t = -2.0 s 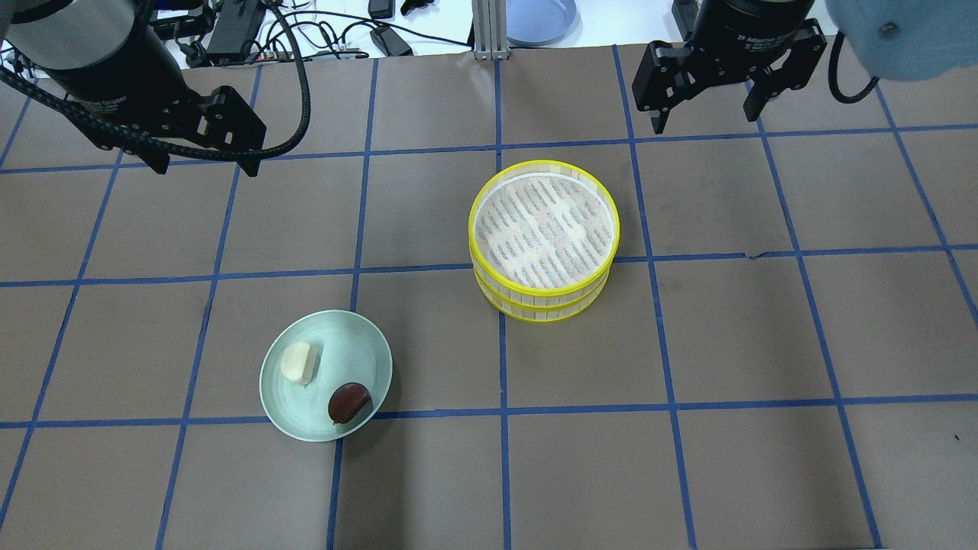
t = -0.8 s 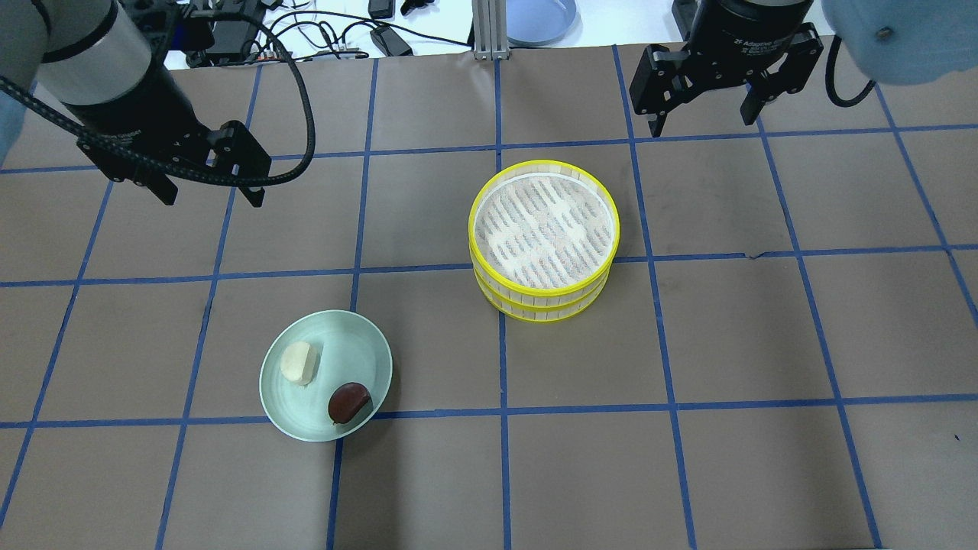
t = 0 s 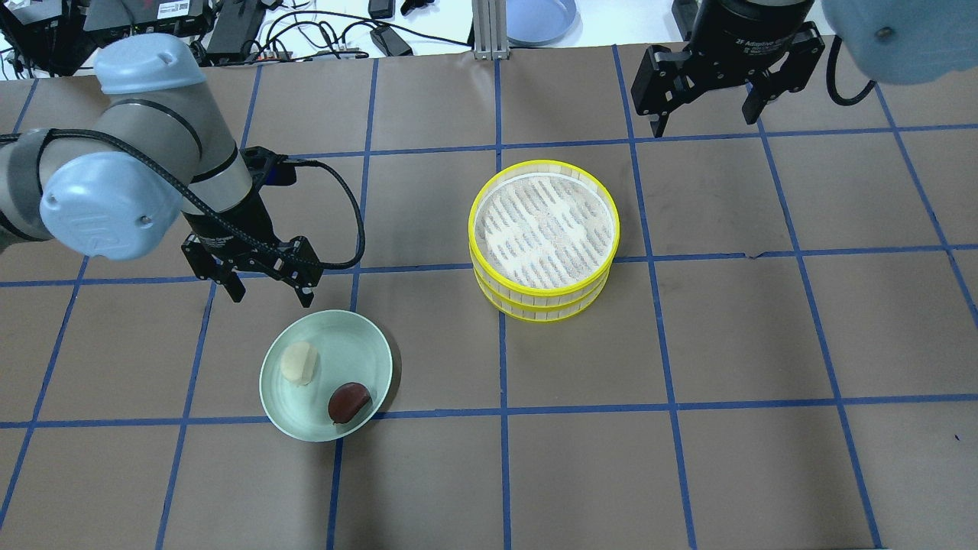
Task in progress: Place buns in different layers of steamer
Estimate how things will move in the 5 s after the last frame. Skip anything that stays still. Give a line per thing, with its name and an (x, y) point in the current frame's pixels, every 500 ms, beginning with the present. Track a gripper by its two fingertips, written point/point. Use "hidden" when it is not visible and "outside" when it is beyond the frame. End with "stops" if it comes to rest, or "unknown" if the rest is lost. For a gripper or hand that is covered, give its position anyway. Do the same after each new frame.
white bun: (300, 362) (300, 362) (300, 362) (300, 362) (300, 362) (301, 349) (302, 331) (334, 284) (415, 232) (507, 225) (535, 243)
yellow-rimmed steamer layer: (544, 234) (544, 234) (544, 234) (544, 234) (544, 234) (549, 233) (555, 231) (609, 199) (712, 185) (742, 188) (744, 190)
robot's left gripper: (244, 298)/(307, 302) (258, 324)/(317, 328) (267, 343)/(322, 345) (275, 352)/(325, 353) (280, 355)/(325, 356) (287, 356)/(321, 358) (300, 335)/(306, 335) (321, 271)/(326, 270) (405, 227)/(409, 226) (502, 212)/(506, 210) (539, 240)/(556, 233)
robot's right gripper: (660, 132)/(745, 121) (658, 132)/(743, 121) (654, 147)/(736, 137) (618, 189)/(686, 188) (600, 215)/(660, 215) (607, 228)/(648, 227) (627, 229)/(632, 229) (671, 194)/(676, 194) (798, 170)/(804, 170) (830, 174)/(836, 173) (828, 174)/(835, 174)

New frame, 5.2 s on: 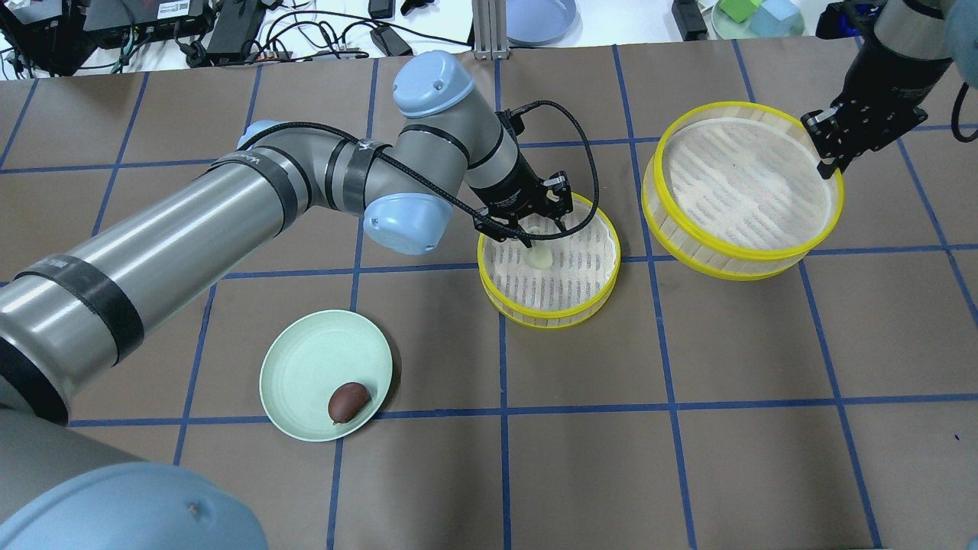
white bun: (538, 252) (503, 241) (498, 240) hidden hidden hidden hidden hidden hidden hidden hidden
brown bun: (348, 402) (348, 402) (348, 402) (348, 402) (348, 402) (348, 402) (348, 402) (348, 402) (348, 402) (347, 397) (342, 372)
yellow-rimmed steamer layer: (743, 191) (734, 194) (664, 202) (564, 221) (545, 231) (548, 234) (551, 238) stops
robot's left gripper: (532, 241)/(561, 229) (496, 235)/(550, 216) (384, 239)/(443, 236) (312, 296)/(374, 299) (295, 370)/(355, 368) (313, 390)/(368, 384) (319, 393)/(372, 386) (321, 392)/(371, 386) (323, 398)/(370, 393) (330, 395)/(364, 391) (337, 375)/(345, 375)
robot's right gripper: (826, 175)/(832, 174) (819, 177)/(825, 177) (744, 191)/(750, 191) (636, 216)/(642, 216) (618, 223)/(623, 222) (621, 222)/(626, 222) (623, 229)/(628, 228) (625, 235)/(631, 235) (616, 230)/(645, 227) (620, 168)/(694, 158) (636, 134)/(718, 123)

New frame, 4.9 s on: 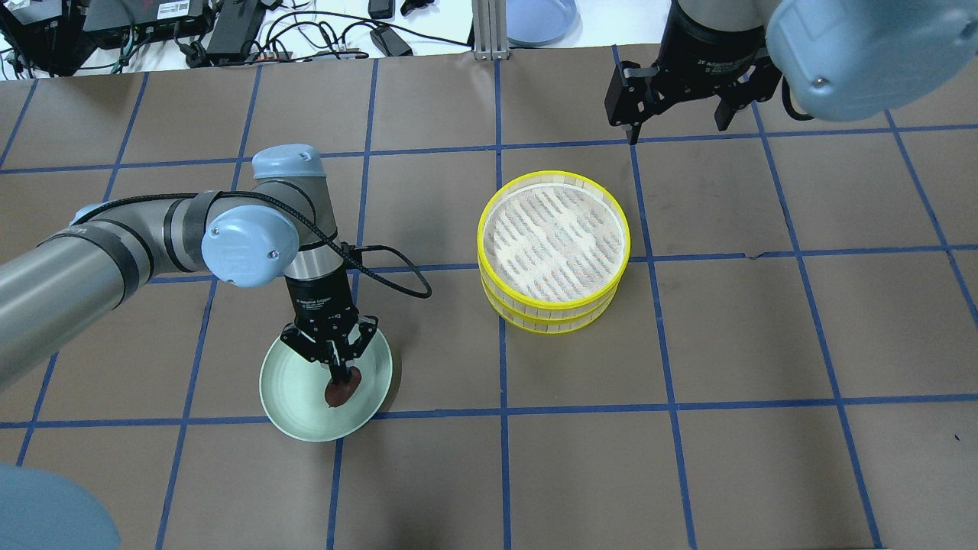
brown bun: (342, 385) (341, 310) (343, 238) (438, 224) (533, 209) (559, 213) stops
robot's left gripper: (339, 380)/(347, 379) (324, 323)/(332, 323) (343, 230)/(348, 229) (450, 172)/(455, 170) (540, 192)/(545, 189) (537, 215)/(566, 197) (458, 199)/(519, 172) (335, 195)/(405, 181) (248, 195)/(328, 184) (206, 178)/(292, 165) (194, 169)/(280, 161)
robot's right gripper: (635, 138)/(717, 126) (643, 134)/(726, 124) (649, 137)/(733, 126) (648, 150)/(730, 137) (651, 155)/(733, 142) (654, 153)/(735, 141) (653, 142)/(735, 134) (641, 140)/(723, 140) stops

